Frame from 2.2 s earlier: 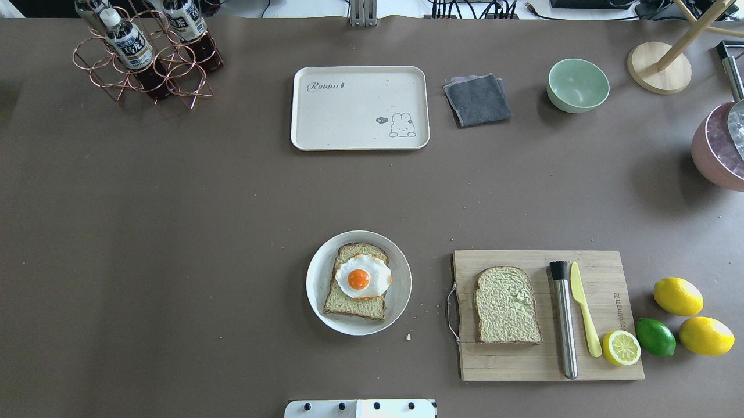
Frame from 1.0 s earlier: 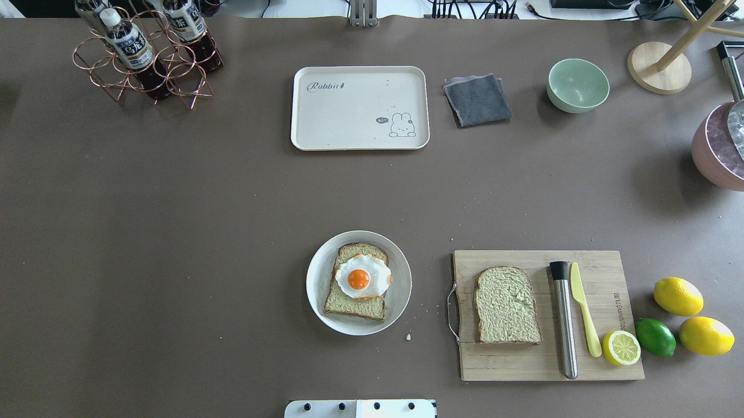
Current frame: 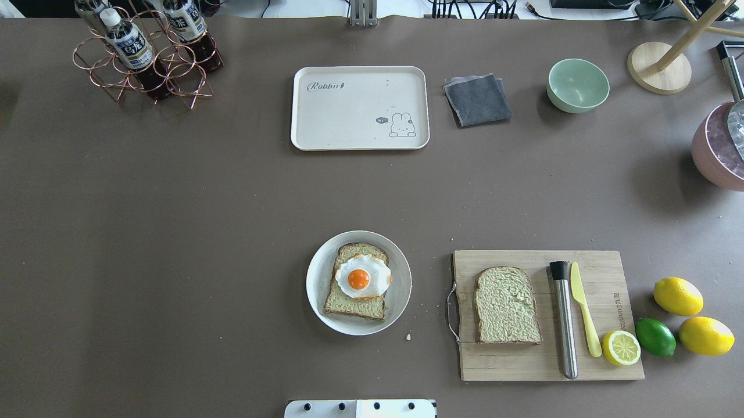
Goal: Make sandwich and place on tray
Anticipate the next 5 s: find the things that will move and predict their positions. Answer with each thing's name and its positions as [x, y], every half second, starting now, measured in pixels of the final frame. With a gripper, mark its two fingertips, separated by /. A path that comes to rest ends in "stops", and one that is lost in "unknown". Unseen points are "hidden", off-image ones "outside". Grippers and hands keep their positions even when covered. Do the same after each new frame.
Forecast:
robot's right gripper: outside outside outside outside outside outside outside [656, 220]/[698, 220] [578, 254]/[621, 255] [528, 285]/[568, 285] [510, 306]/[545, 305]

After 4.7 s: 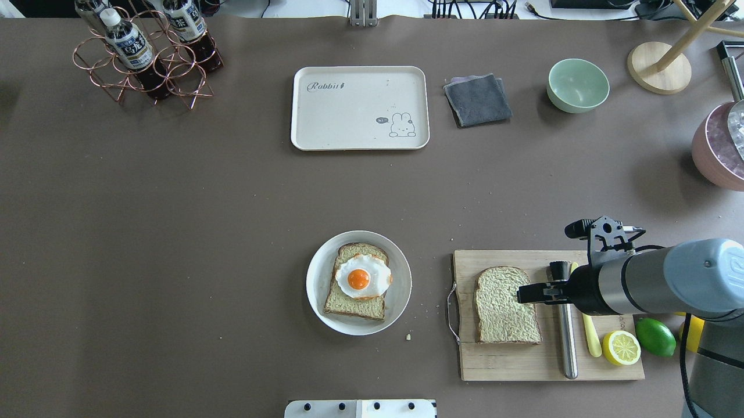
plain bread slice: [507, 305] [507, 305] [507, 305] [507, 305] [506, 304] [482, 295] [456, 285] [428, 268] [390, 259] [370, 272] [362, 278]
robot's right gripper: [521, 295]/[560, 294] [511, 309]/[543, 308] [514, 317]/[543, 316] [518, 321]/[543, 320] [525, 322]/[533, 321] [512, 310]/[515, 310] [482, 300]/[483, 300] [456, 284]/[457, 284] [413, 272]/[415, 272] [396, 288]/[398, 288] [392, 293]/[393, 293]

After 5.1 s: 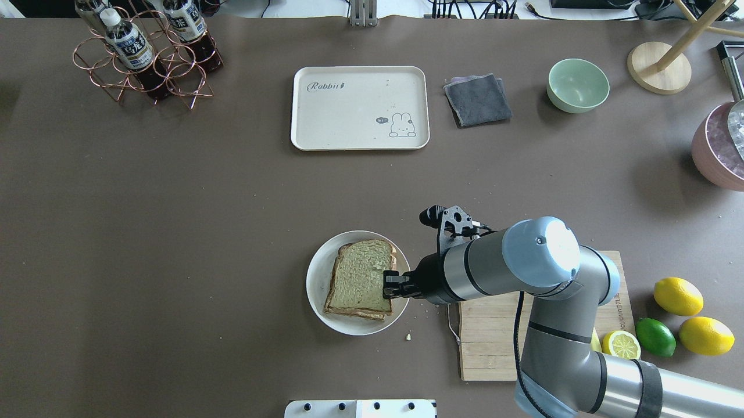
robot's left gripper: outside outside outside outside outside outside [17, 189]/[57, 186] [151, 214]/[192, 211] [230, 244]/[269, 245] [283, 264]/[314, 264] [300, 278]/[319, 280]
robot's right gripper: [391, 292]/[392, 293] [389, 291]/[391, 291] [387, 291]/[389, 292] [384, 289]/[388, 290] [375, 287]/[403, 291] [403, 254]/[442, 261] [469, 221]/[508, 225] [539, 207]/[577, 208] [599, 207]/[637, 203] [614, 209]/[652, 205] [619, 212]/[657, 208]

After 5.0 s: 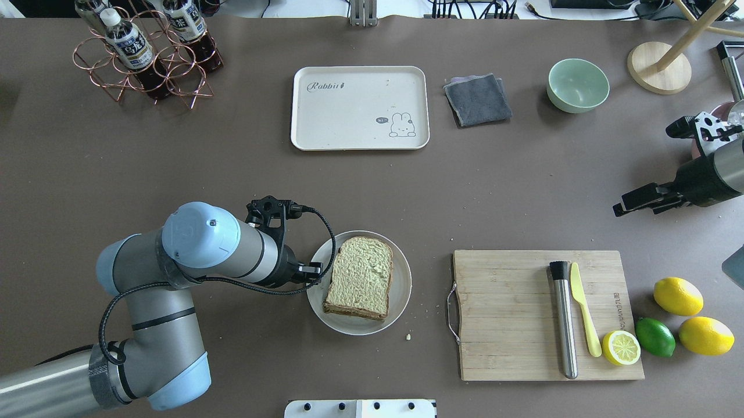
plain bread slice: [359, 276] [359, 276] [359, 276] [365, 278] [368, 251] [367, 196] [362, 133] [357, 102] [355, 94] [360, 91] [362, 92]
plain bread slice: [357, 282] [357, 282] [357, 282] [361, 284] [364, 258] [364, 205] [360, 143] [356, 113] [354, 104] [359, 101] [360, 102]
round white plate: [358, 283] [358, 283] [358, 283] [363, 285] [365, 259] [364, 205] [358, 142] [353, 113] [352, 104] [357, 101] [358, 102]
robot's left gripper: [299, 278]/[319, 279] [304, 282]/[318, 283] [307, 284]/[315, 285] [313, 285]/[314, 285] [315, 269]/[317, 269] [314, 213]/[315, 212] [311, 149]/[312, 149] [311, 125]/[312, 125] [311, 117]/[312, 116] [317, 114]/[318, 113] [310, 116]/[329, 109]

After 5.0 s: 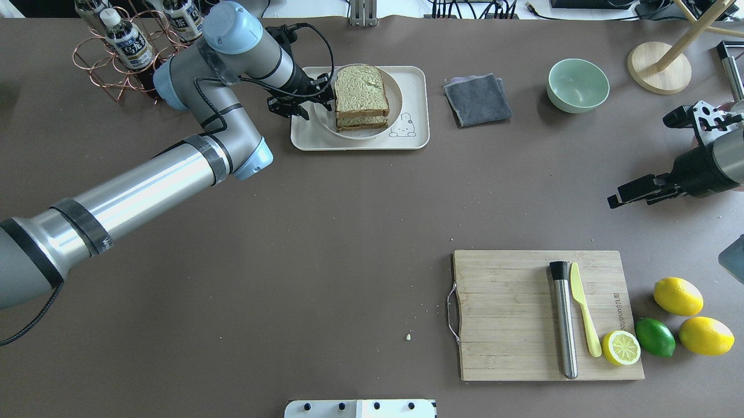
robot's left gripper: [312, 116]/[327, 110] [299, 117]/[328, 106] [252, 133]/[289, 121] [145, 151]/[186, 154] [22, 158]/[65, 170] outside outside outside outside outside outside
robot's right gripper: [612, 204]/[649, 199] [613, 203]/[651, 199] [628, 203]/[667, 200] [691, 197]/[731, 190] outside outside outside outside outside outside outside

